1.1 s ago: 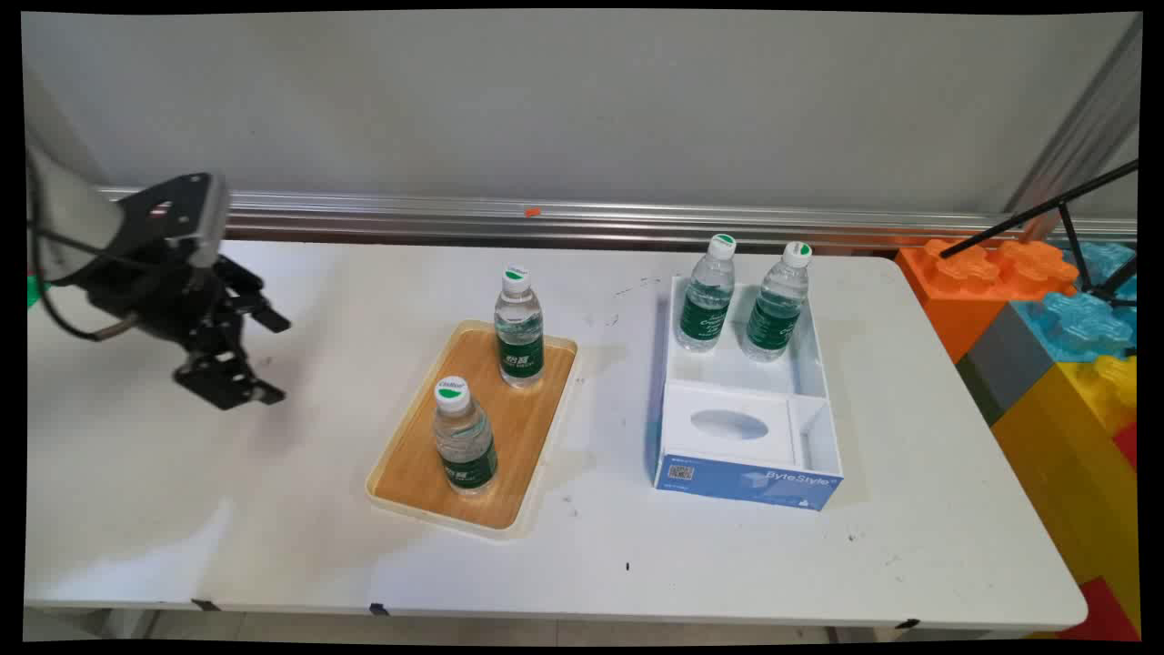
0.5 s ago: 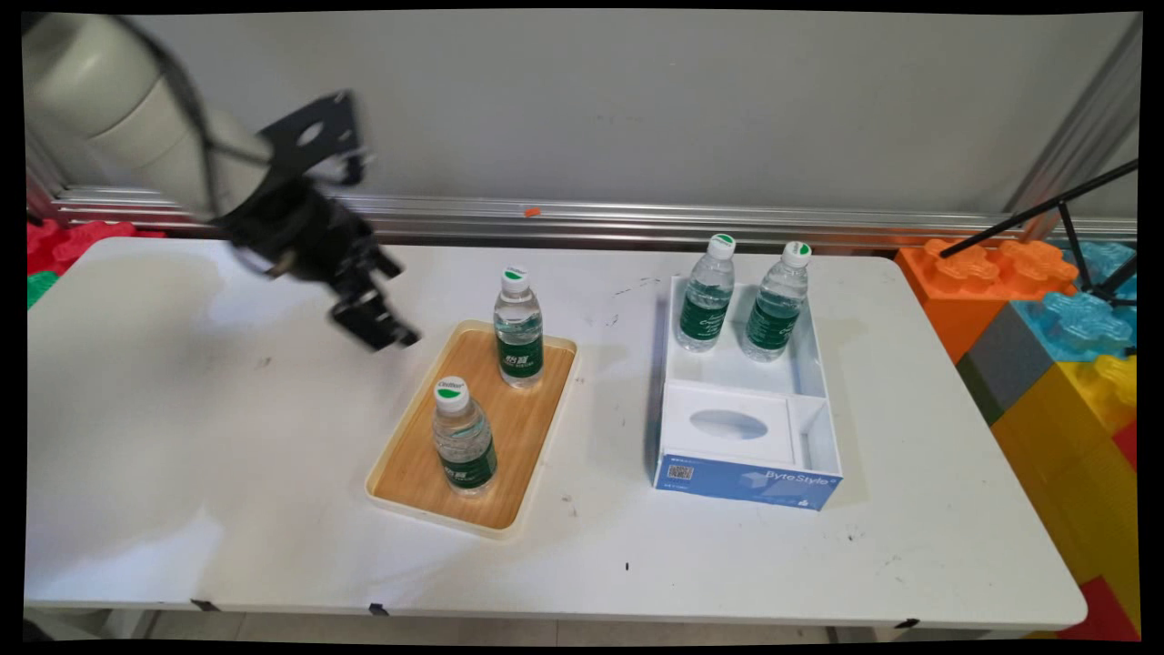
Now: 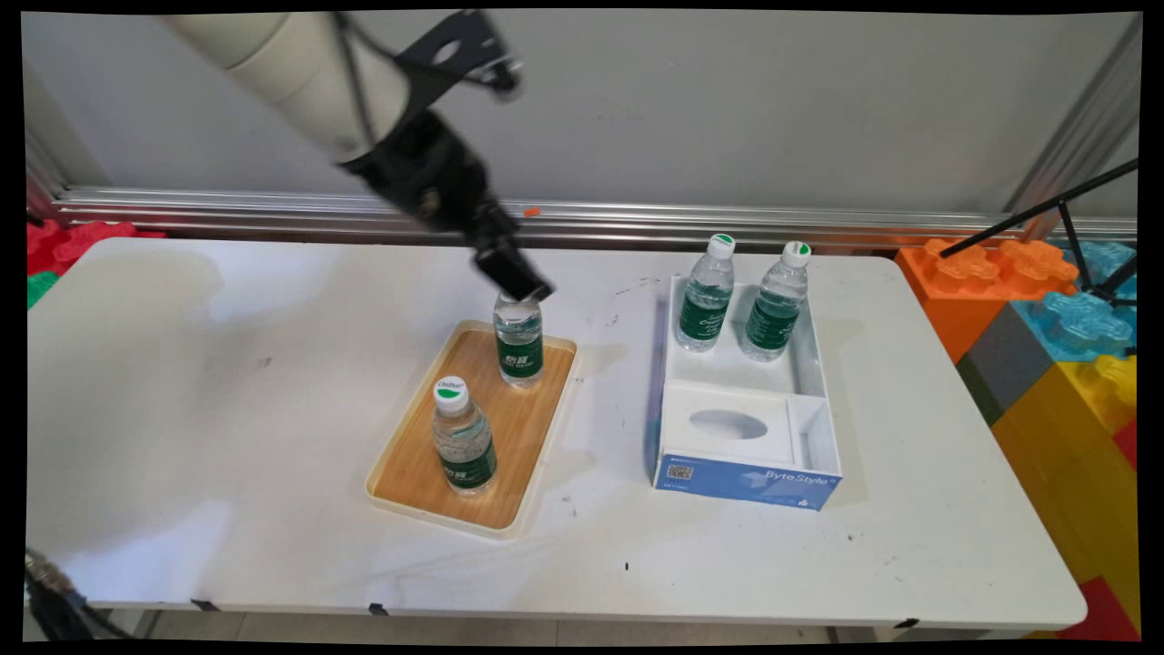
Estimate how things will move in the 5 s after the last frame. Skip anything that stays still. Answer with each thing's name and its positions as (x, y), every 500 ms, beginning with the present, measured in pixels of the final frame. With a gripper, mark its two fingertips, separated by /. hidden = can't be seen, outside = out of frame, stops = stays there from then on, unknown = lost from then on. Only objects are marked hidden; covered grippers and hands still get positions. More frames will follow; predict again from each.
water bottle with green label: (707, 297) (707, 297) (707, 297) (707, 297) (708, 297) (709, 297) (718, 264) (724, 199) (680, 151) (565, 152) (455, 172)
black robot gripper: (547, 293)/(516, 227) (646, 260)/(612, 216) (700, 260)/(669, 222) (717, 286)/(689, 242) (731, 307)/(707, 262) (733, 304)/(716, 277) (742, 271)/(724, 246) (757, 201)/(734, 177) (712, 158)/(694, 132) (590, 160)/(584, 125) (476, 180)/(470, 140)

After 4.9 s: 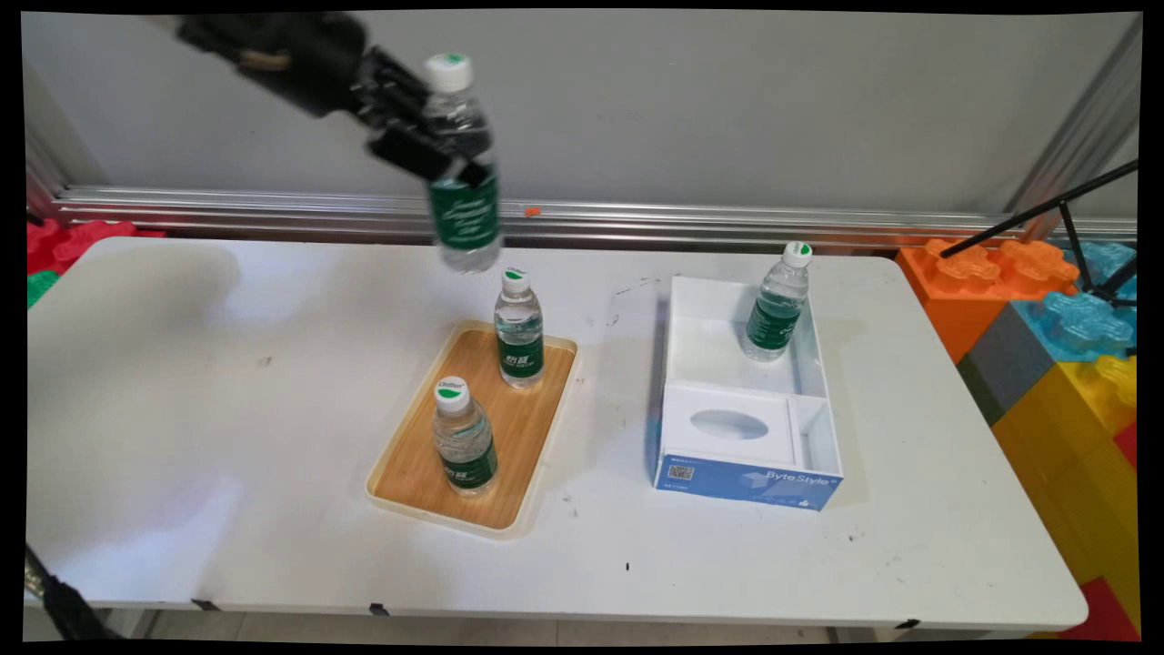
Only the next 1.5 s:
water bottle with green label: (462, 167) (413, 198) (411, 238) (424, 277)
black robot gripper: (484, 176)/(477, 136) (428, 204)/(425, 165) (421, 245)/(422, 209) (432, 287)/(434, 250)

